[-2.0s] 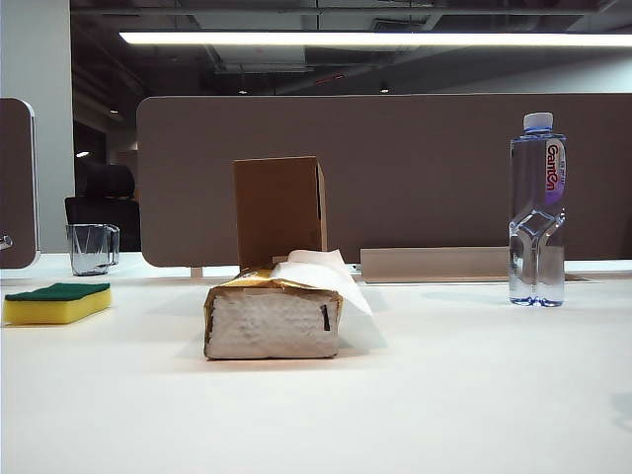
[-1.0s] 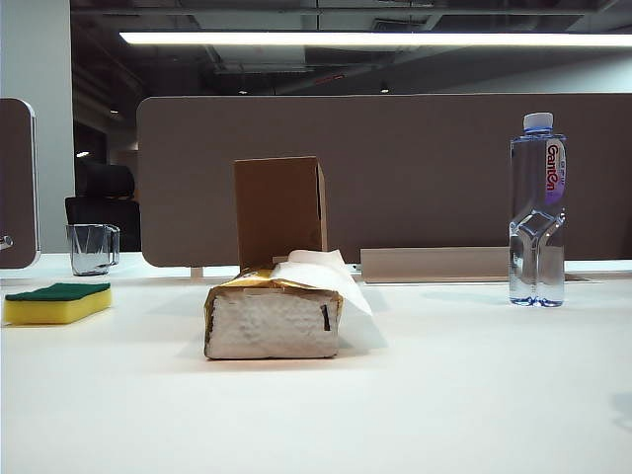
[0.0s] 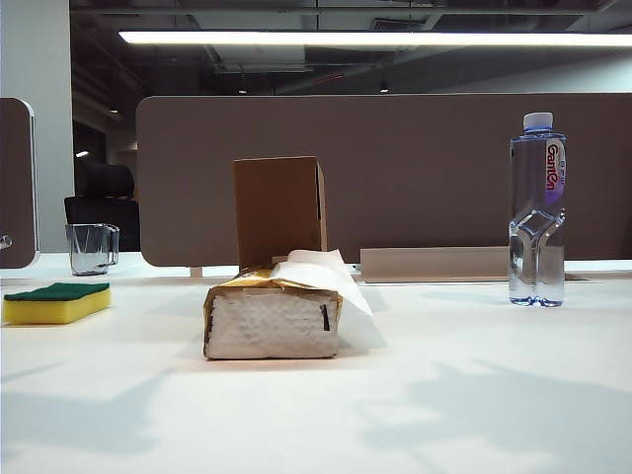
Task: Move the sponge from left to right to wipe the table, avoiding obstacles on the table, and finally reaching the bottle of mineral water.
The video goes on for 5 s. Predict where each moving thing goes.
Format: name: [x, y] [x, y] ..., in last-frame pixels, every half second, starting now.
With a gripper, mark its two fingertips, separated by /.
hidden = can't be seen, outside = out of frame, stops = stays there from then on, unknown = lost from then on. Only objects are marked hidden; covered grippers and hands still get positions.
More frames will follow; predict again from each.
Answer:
yellow and green sponge: [57, 303] [57, 303] [57, 303] [57, 303] [57, 303] [55, 302] [57, 301] [53, 303] [43, 307] [25, 314] [12, 327]
robot's left gripper: outside outside/[48, 6] [33, 148]/[96, 122] [30, 244]/[88, 213] [26, 295]/[85, 270] [26, 315]/[84, 295] [53, 312]/[62, 308] [53, 318]/[54, 318] [45, 320]/[46, 320] [23, 332]/[24, 331] outside
robot's right gripper: outside outside outside outside outside outside outside outside outside outside outside/[447, 2]

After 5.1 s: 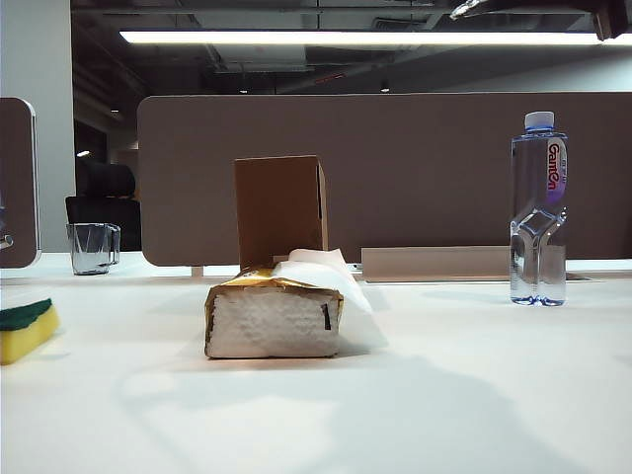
yellow and green sponge: [8, 331] [3, 338] [1, 348] [5, 362] [54, 376] [133, 379] [198, 381] [223, 378] [229, 380] stops
robot's left gripper: outside outside outside outside [44, 394]/[46, 393] [156, 399]/[158, 397] [215, 393]/[217, 392] [224, 393]/[235, 385] [215, 391]/[263, 354] [199, 388]/[265, 336] [196, 327]/[257, 276]
robot's right gripper: outside/[453, 13] outside/[436, 5] outside/[436, 4] outside/[436, 4] outside outside/[466, 8] outside/[502, 0] outside/[517, 5] outside outside outside

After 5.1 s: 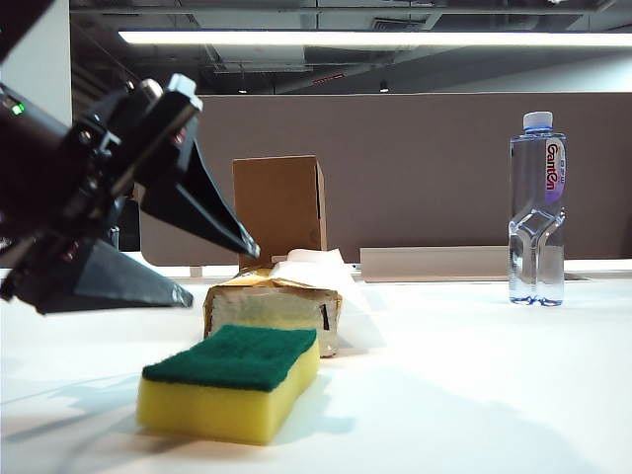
yellow and green sponge: [230, 382] [230, 382] [230, 382] [230, 382] [230, 382] [230, 382] [230, 382] [225, 383] [222, 380] [224, 377] [263, 374]
robot's left gripper: [191, 301]/[251, 251] [123, 162]/[176, 123] [23, 183]/[79, 155] [6, 142]/[57, 118] outside/[45, 93] outside/[38, 71] outside/[36, 66] outside/[32, 58] outside/[30, 53] outside/[28, 50] outside/[25, 38]
robot's right gripper: outside outside/[566, 46] outside/[532, 65] [428, 40]/[488, 152] [317, 179]/[417, 295] [268, 292]/[366, 389] [226, 313]/[322, 402] [223, 323]/[315, 402] [232, 381]/[283, 418] [266, 414]/[269, 415] [301, 416]/[304, 418]

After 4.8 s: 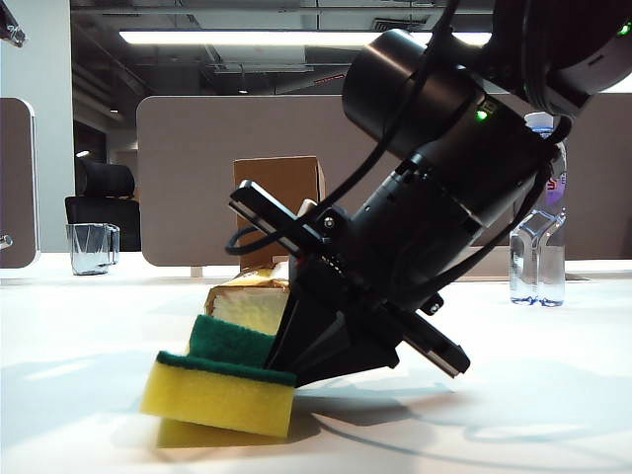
yellow and green sponge: [224, 377] [327, 372] [488, 366] [601, 352] [626, 338] [627, 335] [625, 333] [617, 328] [603, 316] [590, 308] [586, 307]
robot's left gripper: outside/[27, 44] outside/[22, 28] outside/[21, 25] outside/[21, 25] outside/[10, 3] outside outside outside outside outside outside
robot's right gripper: [270, 414]/[272, 416] [354, 411]/[357, 412] [519, 406]/[522, 408] outside outside outside outside outside outside [604, 339]/[606, 340] [597, 337]/[601, 339]

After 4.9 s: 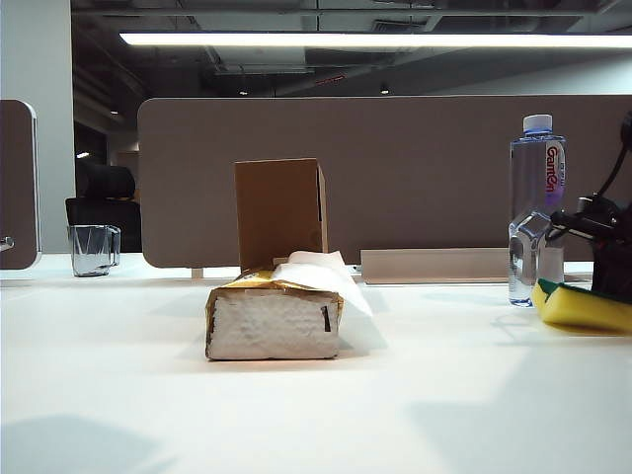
yellow and green sponge: [587, 306] [584, 308] [579, 309] [574, 310] stops
robot's right gripper: [601, 338]/[603, 339] [589, 322]/[611, 329] [590, 313]/outside [578, 296]/outside [577, 220]/outside [620, 103]/outside outside outside outside outside outside

